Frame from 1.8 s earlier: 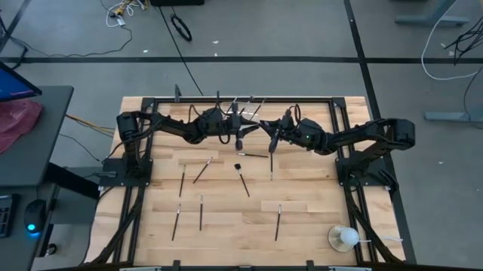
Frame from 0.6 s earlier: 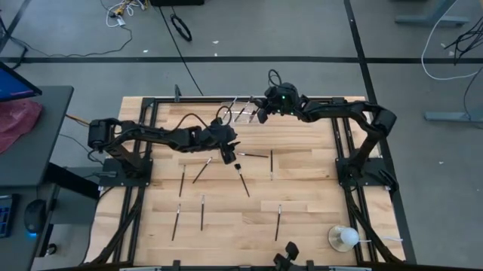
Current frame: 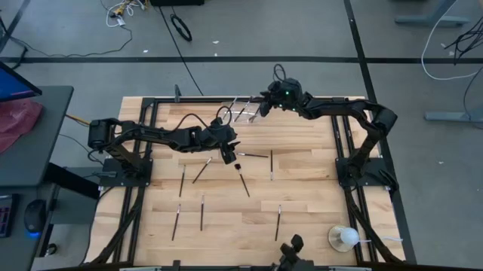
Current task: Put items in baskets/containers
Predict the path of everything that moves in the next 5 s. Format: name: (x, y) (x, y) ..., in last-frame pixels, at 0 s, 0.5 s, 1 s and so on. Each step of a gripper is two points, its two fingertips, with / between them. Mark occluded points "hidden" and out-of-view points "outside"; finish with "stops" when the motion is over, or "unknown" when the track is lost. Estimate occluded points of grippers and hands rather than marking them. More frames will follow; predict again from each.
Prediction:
thin black makeup brush: (202, 170) (202, 170) (202, 170) (202, 170) (201, 169) (199, 168) (199, 167) (204, 167) (209, 166) (223, 166) (226, 166)
robot's left gripper: (237, 135)/(240, 142) (238, 136)/(240, 143) (238, 136)/(241, 143) (219, 149)/(222, 156) (204, 171)/(208, 179) (196, 166)/(200, 172) (196, 164)/(199, 167) (198, 166)/(198, 166) (209, 165)/(209, 165) (227, 165)/(227, 166) (229, 165)/(229, 165)
robot's right gripper: (256, 97)/(260, 93) (264, 118)/(266, 114) (265, 93)/(265, 92) (247, 136)/(247, 136) (250, 154)/(250, 154) (249, 153)/(249, 152) (249, 152)/(249, 152) (249, 153)/(249, 152) (252, 157)/(252, 155) (240, 167)/(239, 161) (234, 166)/(233, 161)

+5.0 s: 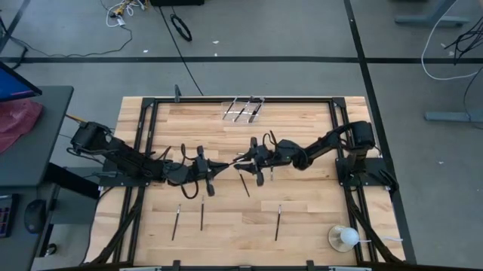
thin black makeup brush: (226, 166) (226, 166) (227, 165) (228, 165) (232, 152) (240, 122) (243, 110) stops
robot's right gripper: (234, 166)/(233, 161) (233, 165)/(233, 165) (234, 169)/(233, 164) (234, 167)/(234, 165) (240, 144)/(240, 144) (244, 104)/(244, 103) (240, 108)/(241, 107) (241, 109)/(243, 107) (246, 94)/(249, 91) (252, 114)/(252, 113) (247, 98)/(248, 97)

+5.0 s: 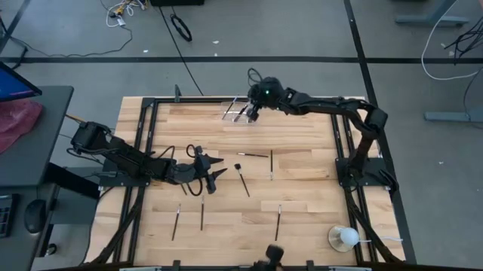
thin black makeup brush: (180, 180) (180, 180) (180, 180) (180, 180) (187, 183) (198, 188) (203, 188) (205, 185) (207, 181) (211, 174) (219, 169)
robot's left gripper: (224, 160)/(227, 169) (219, 165)/(222, 172) (182, 182)/(186, 185) (172, 178)/(181, 180) (187, 172)/(191, 174) (196, 170)/(197, 171) (207, 180)/(212, 189) (207, 180)/(210, 184) (213, 175)/(213, 176) (222, 167)/(222, 168) (232, 162)/(232, 163)
robot's right gripper: (247, 98)/(248, 97) (239, 148)/(239, 148) (240, 148)/(240, 148) (238, 149)/(238, 149) (238, 149)/(238, 149) (238, 149)/(238, 149) (237, 149)/(237, 148) (237, 149)/(237, 148) (237, 149)/(237, 148) (237, 156)/(237, 156) (244, 167)/(243, 160)

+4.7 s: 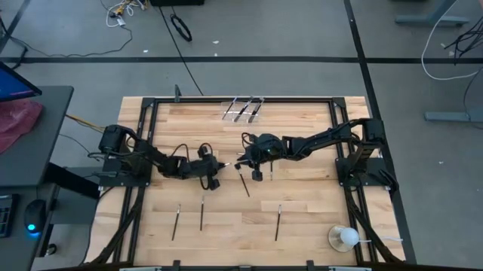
thin black makeup brush: (213, 170) (223, 169) (232, 167) (241, 160) (243, 129) (239, 109) (230, 107) stops
robot's left gripper: (225, 166)/(225, 166) (236, 165)/(236, 165) (236, 166)/(236, 167) (236, 166)/(237, 167) (233, 160)/(234, 169) (215, 154)/(219, 162) (215, 155)/(219, 163) (215, 155)/(219, 162) (215, 155)/(219, 162) (202, 174)/(206, 182) (173, 209)/(180, 215)
robot's right gripper: (238, 163)/(238, 161) (243, 168)/(242, 159) (240, 168)/(239, 161) (239, 168)/(239, 167) (243, 150)/(243, 150) (240, 102)/(240, 102) (235, 106)/(235, 106) (236, 102)/(236, 99) (234, 93)/(236, 87) (228, 139)/(228, 135) (231, 146)/(231, 144)

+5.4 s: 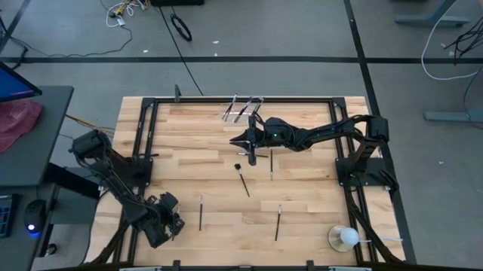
thin black makeup brush: (176, 222) hidden hidden (181, 196) hidden hidden (177, 197) (178, 197) (178, 197) (185, 189) (188, 185)
robot's left gripper: (172, 210)/(179, 216) (176, 202)/(177, 203) (188, 187)/(188, 187) (206, 176)/(206, 176) (189, 195)/(191, 202) (186, 198)/(188, 205) (181, 191)/(183, 194) (180, 190)/(184, 198) (181, 194)/(181, 194) (193, 177)/(193, 178) (195, 177)/(198, 181)
robot's right gripper: (230, 143)/(230, 141) (231, 143)/(231, 141) (231, 143)/(231, 141) (232, 145)/(232, 143) (232, 144)/(232, 142) (231, 144)/(231, 142) (231, 142)/(231, 140) (231, 142)/(231, 140) (231, 142)/(231, 140) (233, 148)/(233, 146) (232, 156)/(232, 154)

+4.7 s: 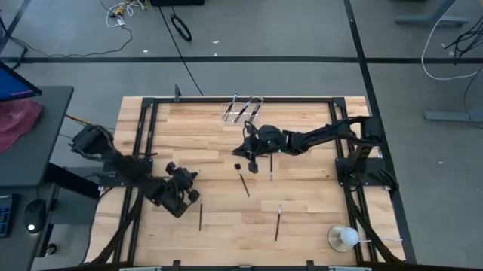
thin black makeup brush: (188, 185) (188, 185) (188, 184) (189, 185) (192, 177) (208, 169) (219, 163) (224, 157) (255, 121) (262, 118) (265, 117)
robot's left gripper: (198, 174)/(198, 174) (190, 176)/(195, 184) (188, 181)/(191, 184) (192, 180)/(192, 180) (197, 169)/(197, 170) (217, 167)/(217, 168) (221, 166)/(221, 166) (220, 162)/(221, 167) stops
robot's right gripper: (233, 154)/(233, 152) (231, 155)/(231, 153) (230, 154)/(230, 152) (232, 155)/(232, 153) (233, 161)/(233, 159) (224, 173)/(222, 166) (223, 169)/(222, 163) (226, 158)/(226, 157) (248, 118)/(248, 118) (255, 118)/(255, 118) (267, 123)/(268, 117)

